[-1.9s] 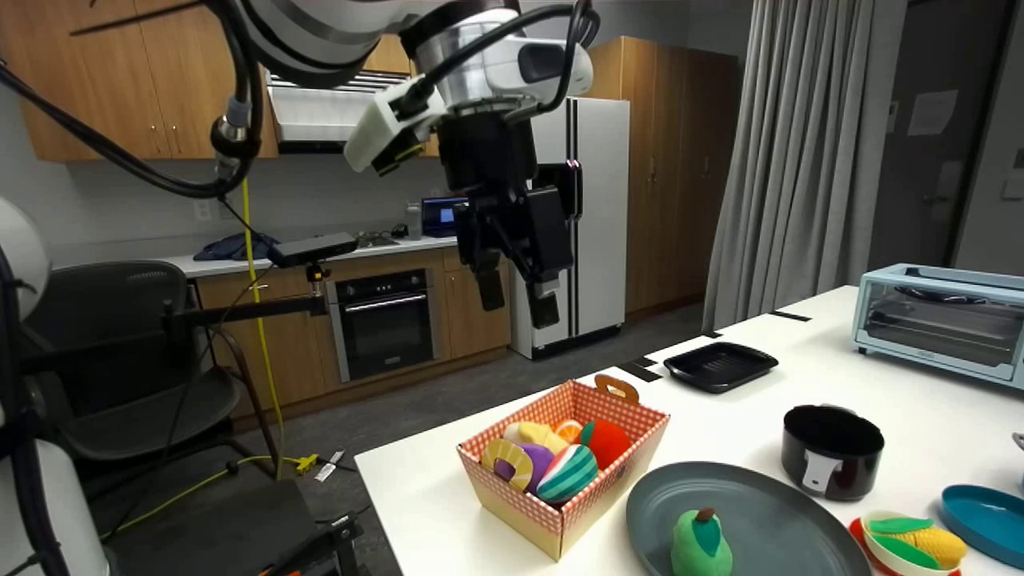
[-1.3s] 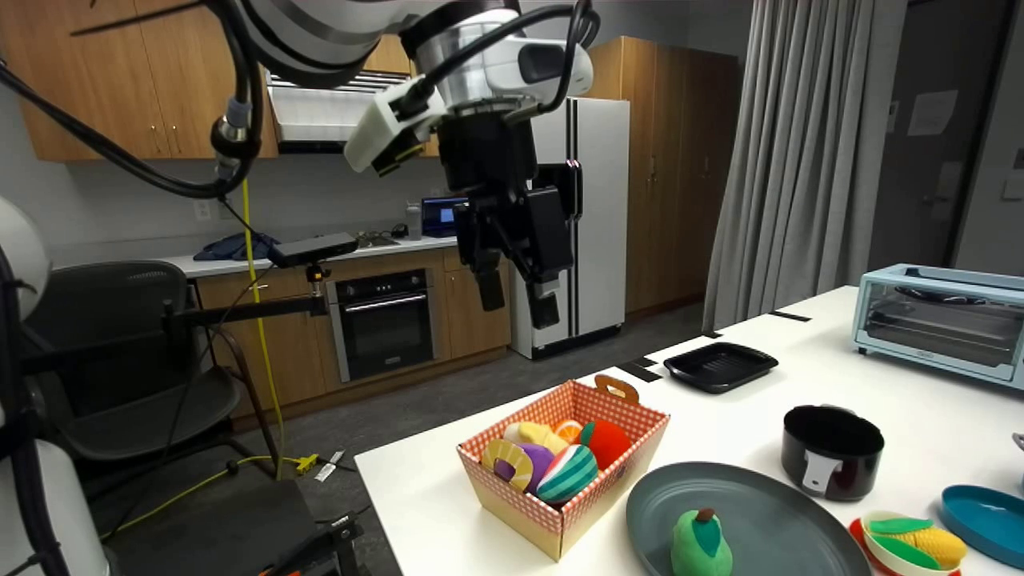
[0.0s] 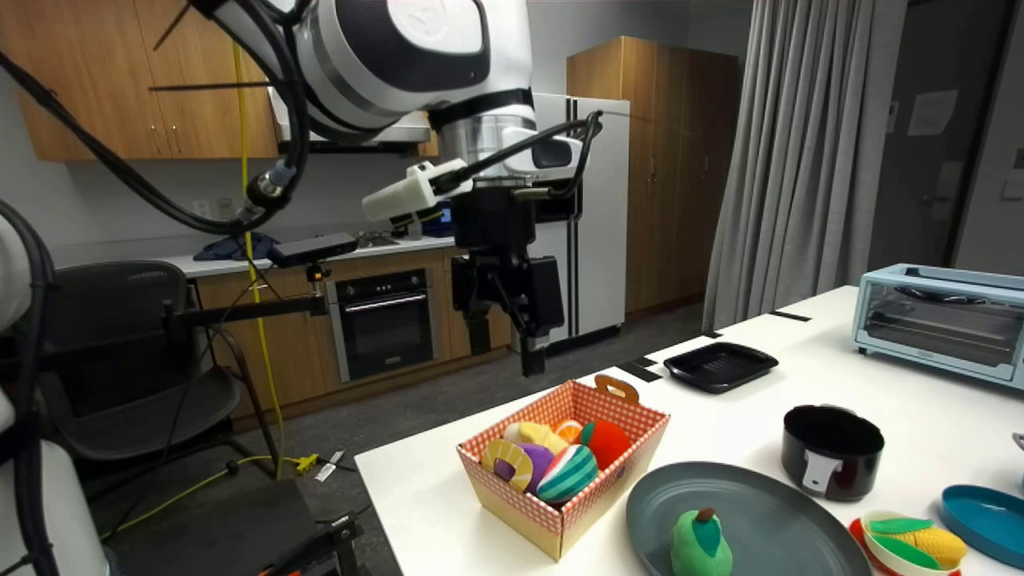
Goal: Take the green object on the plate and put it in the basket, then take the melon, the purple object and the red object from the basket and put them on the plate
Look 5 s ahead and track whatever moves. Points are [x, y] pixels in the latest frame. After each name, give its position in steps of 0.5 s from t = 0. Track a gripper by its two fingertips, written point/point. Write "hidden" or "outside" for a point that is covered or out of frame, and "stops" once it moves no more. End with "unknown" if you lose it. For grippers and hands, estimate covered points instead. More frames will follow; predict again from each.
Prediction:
green plush pear: [701, 547] [701, 547] [701, 547] [703, 549] [705, 552] [703, 556] [695, 562] [709, 544] [682, 489] [611, 413] [567, 399]
gripper: [535, 372]/[485, 354] [583, 404]/[528, 386] [660, 457]/[595, 435] [740, 476]/[669, 455] [750, 517]/[684, 490] [752, 571]/[687, 538] outside/[678, 568] [714, 565]/[701, 559] [716, 478]/[704, 475] [629, 397]/[619, 395] [552, 403]/[543, 400]

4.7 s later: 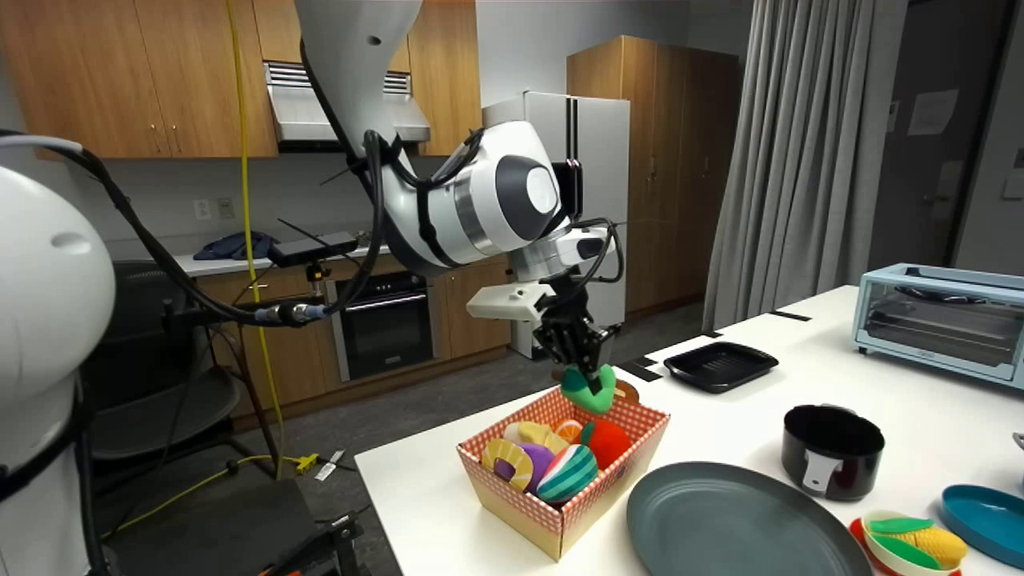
green plush pear: [587, 387] [557, 404] [537, 418] [575, 411] [576, 408] stops
plush watermelon slice: [565, 475] [565, 475] [565, 475] [565, 475] [565, 475] [567, 476] [570, 480] [573, 474] [597, 427] [645, 403] [688, 451]
gripper: [597, 390]/[588, 388] [541, 411]/[532, 408] [555, 427]/[521, 418] [573, 421]/[525, 409] [583, 429]/[534, 416] [594, 456]/[544, 439] [586, 472]/[562, 462] [583, 467]/[578, 465] [605, 417]/[601, 416] [651, 392]/[647, 392] [715, 418]/[710, 417]

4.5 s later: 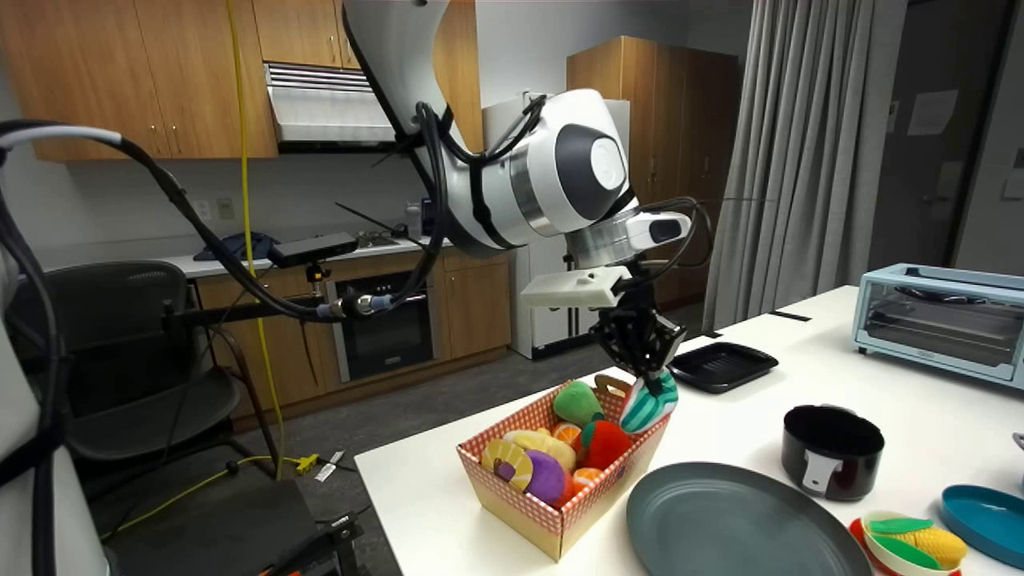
plush watermelon slice: [648, 402] [691, 455] [732, 505] [763, 533] [790, 557] stops
gripper: [655, 392]/[650, 392] [718, 421]/[713, 420] [752, 449]/[708, 440] [742, 435]/[674, 423] [695, 429]/[635, 418] [621, 415]/[571, 406] [568, 415]/[527, 399] [547, 441]/[508, 418] [545, 462]/[503, 437] [560, 468]/[515, 444] [561, 489]/[517, 464]

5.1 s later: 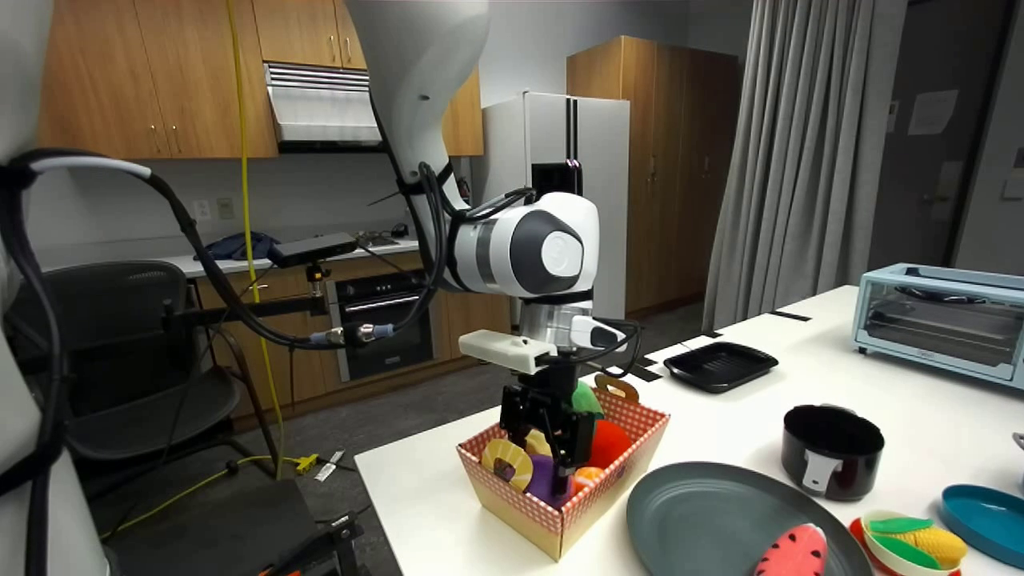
purple plush fruit: [539, 478] [549, 481] [560, 451] [621, 416] [682, 381] [712, 418] [749, 468] [754, 492] [739, 487] stops
gripper: [559, 491]/[518, 467] [549, 489]/[531, 478] [562, 452]/[551, 447] [603, 389]/[591, 386] [683, 381]/[668, 379] [741, 423]/[716, 419] [744, 438]/[681, 427] [725, 434]/[659, 423] [657, 425]/[601, 413] [604, 427]/[558, 409] [589, 443]/[555, 420]

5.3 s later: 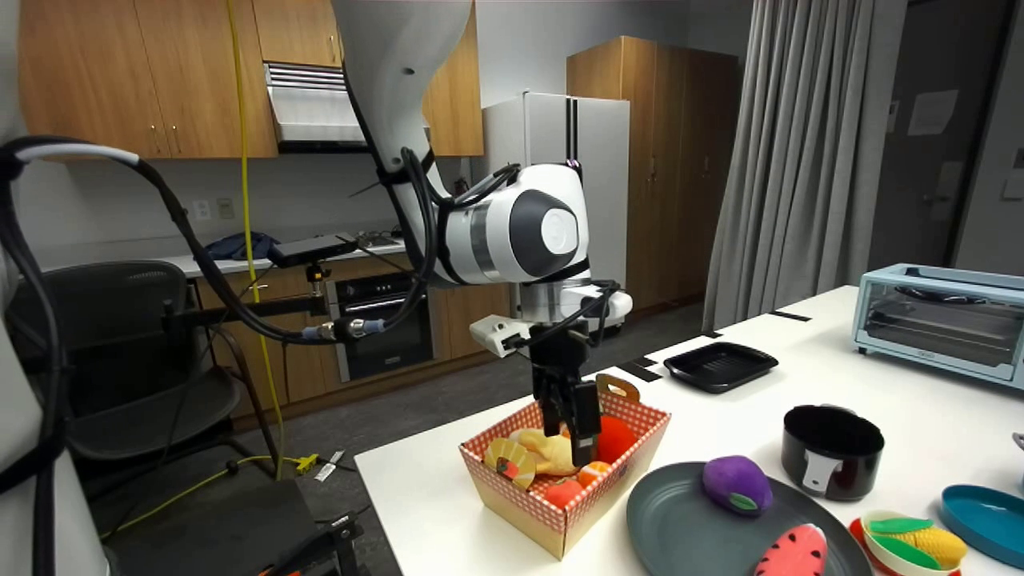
red plush strawberry: [560, 498] [560, 498] [564, 498] [569, 498] [583, 498] [583, 470] [608, 455] [649, 452] [681, 466] [690, 527] [686, 558]
gripper: [582, 461]/[553, 435] [577, 486]/[554, 457] [583, 503]/[565, 471] [581, 510]/[573, 493] [601, 512]/[597, 504] [590, 488]/[586, 482] [623, 419]/[618, 414] [690, 427]/[682, 423] [699, 469]/[677, 456] [704, 482]/[662, 457] [702, 482]/[660, 457]

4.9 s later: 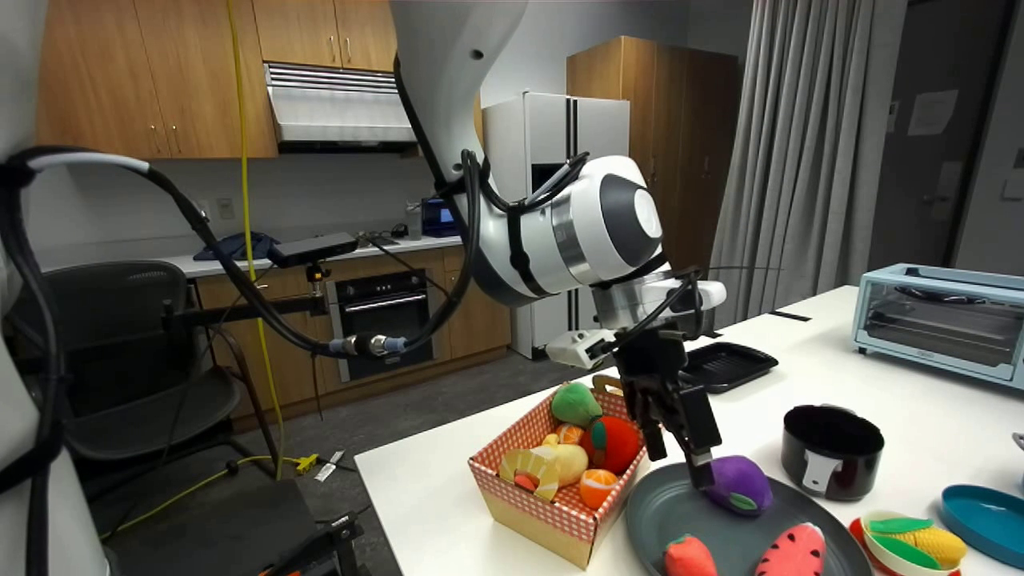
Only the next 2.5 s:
gripper: [703, 483]/[660, 459] [681, 466]/[640, 443] [625, 406]/[589, 387] [565, 364]/[531, 339] [529, 382]/[493, 351] [495, 389]/[456, 362]

